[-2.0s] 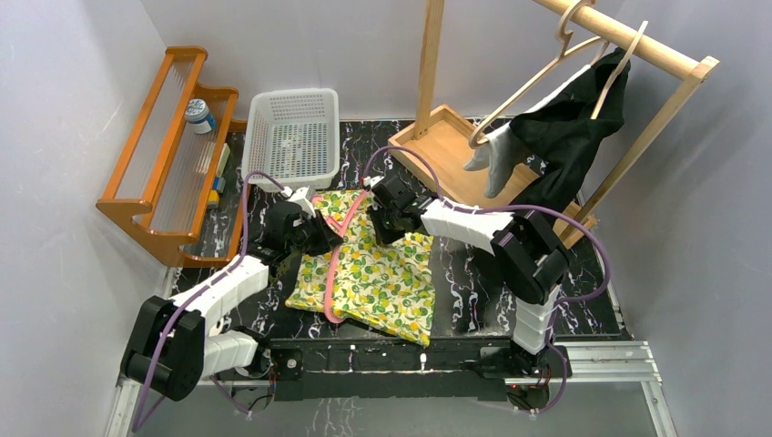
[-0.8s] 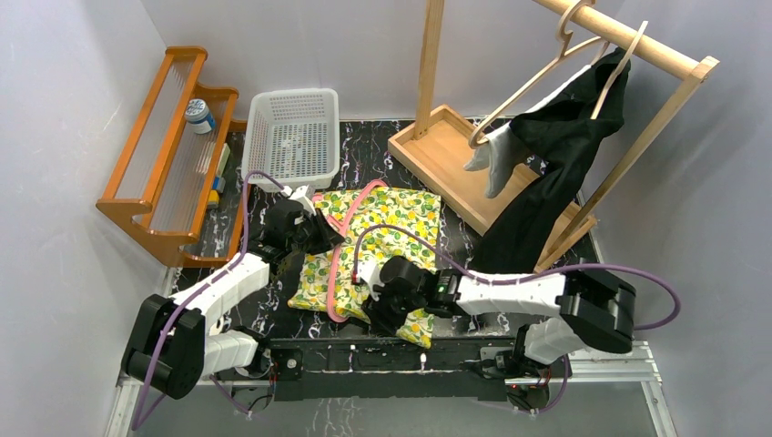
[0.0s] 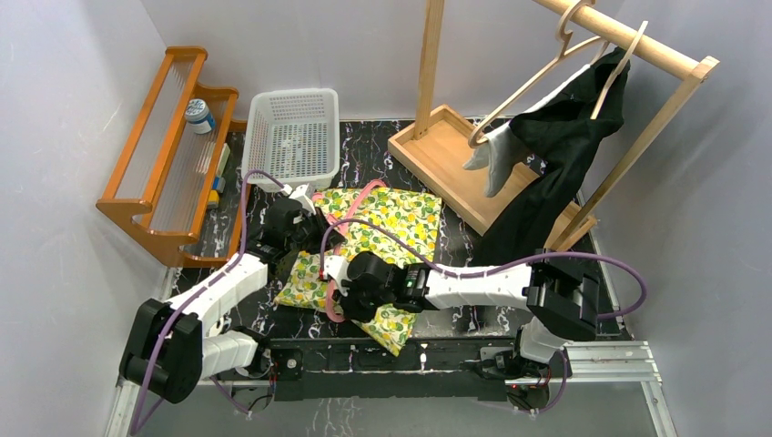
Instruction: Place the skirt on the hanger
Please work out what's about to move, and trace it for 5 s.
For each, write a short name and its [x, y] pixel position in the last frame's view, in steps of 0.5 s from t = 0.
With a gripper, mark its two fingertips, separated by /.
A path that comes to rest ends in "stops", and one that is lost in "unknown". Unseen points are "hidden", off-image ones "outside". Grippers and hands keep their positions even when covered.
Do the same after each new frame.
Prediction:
lemon-print skirt: [365, 263] [359, 265] [354, 266] [336, 263] [337, 259] [341, 266] [349, 269] [366, 270] [380, 282] [382, 283] [373, 296]
pink plastic hanger: [340, 245] [336, 246] [330, 230] [319, 213] [319, 217] [323, 227] [335, 229] [361, 228] [382, 235] [381, 242] [375, 243]
robot's left gripper: [341, 238]/[343, 237] [337, 240]/[339, 239] [331, 223]/[333, 223] [317, 203]/[320, 204] [315, 213]/[317, 215] [314, 226]/[315, 228] [309, 218]/[318, 234] [317, 226]/[327, 252] [320, 247]/[325, 268] [320, 267]/[322, 273] [312, 263]/[313, 267]
robot's right gripper: [344, 315]/[346, 312] [345, 259]/[358, 247] [369, 212]/[385, 205] [344, 208]/[357, 187] [329, 199]/[332, 166] [337, 221]/[335, 207] [339, 222]/[339, 222] [381, 222]/[381, 222] [395, 231]/[395, 231] [394, 243]/[394, 243] [389, 253]/[383, 219]

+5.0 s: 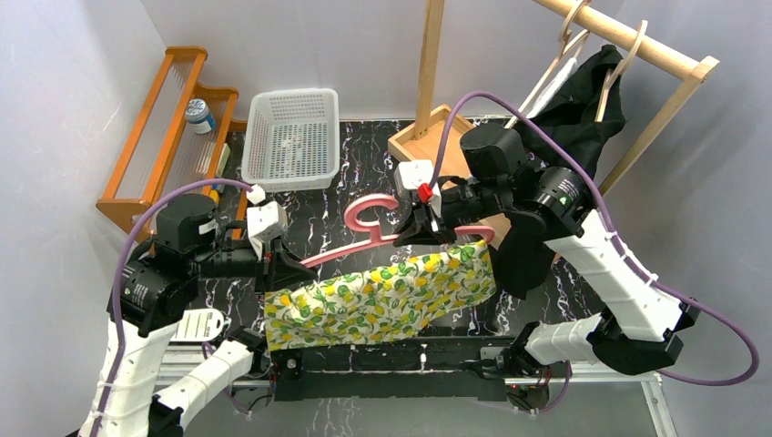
lemon-print skirt: [378, 298] [331, 271] [349, 219] [373, 169] [419, 138] [464, 107] [510, 77] [524, 73] [533, 70] stops
pink plastic hanger: [379, 245] [336, 222] [352, 167] [373, 115] [417, 89] [460, 64] [504, 38] [515, 36] [521, 34] [522, 34] [526, 37]
robot's left gripper: [318, 268]/[318, 271] [293, 250]/[295, 253] [302, 203]/[304, 206] [342, 144]/[344, 146] [398, 100]/[401, 102] [445, 79]/[447, 81] [461, 76]/[463, 78] [479, 72]/[481, 74] [484, 73]/[486, 75] [488, 73]/[491, 75] [493, 72]/[496, 74]
robot's right gripper: [391, 243]/[390, 239] [383, 242]/[381, 201] [397, 218]/[405, 171] [386, 260]/[390, 229] [389, 265]/[394, 236] [406, 277]/[412, 248] [410, 289]/[417, 264] [413, 291]/[421, 266] [416, 291]/[425, 267] [419, 290]/[428, 268] [422, 291]/[431, 270]

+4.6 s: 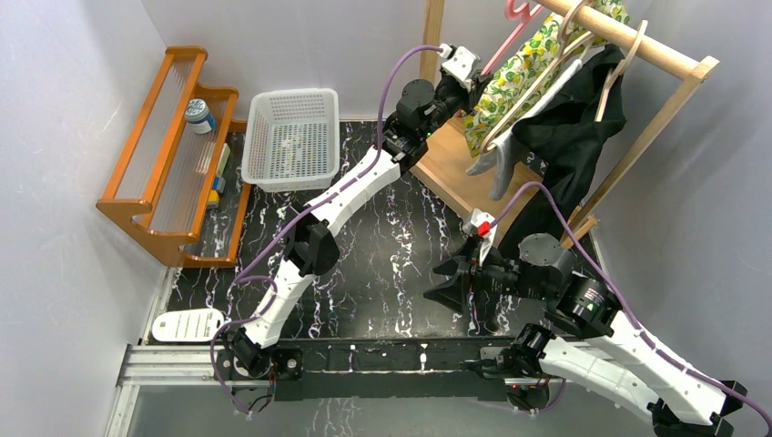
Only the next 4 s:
lemon-print skirt: [536, 71] [537, 73] [538, 74] [526, 87] [485, 124] [482, 125] [484, 121] stops
pink plastic hanger: [523, 34] [527, 37] [530, 41] [525, 49] [503, 65] [504, 65] [508, 61] stops
robot's left gripper: [491, 72]/[494, 74] [499, 74]/[502, 76] [502, 72]/[506, 75] [494, 66]/[510, 77] [455, 33]/[485, 52] [331, 127]/[377, 136] [257, 224]/[299, 216] [197, 207]/[244, 196] [179, 200]/[229, 192]
robot's right gripper: [422, 291]/[431, 270] [422, 290]/[431, 270] [423, 290]/[432, 269] [423, 290]/[432, 269] [419, 288]/[429, 268] [409, 266]/[421, 252] [383, 261]/[397, 245] [362, 255]/[382, 232] [420, 209]/[448, 194]

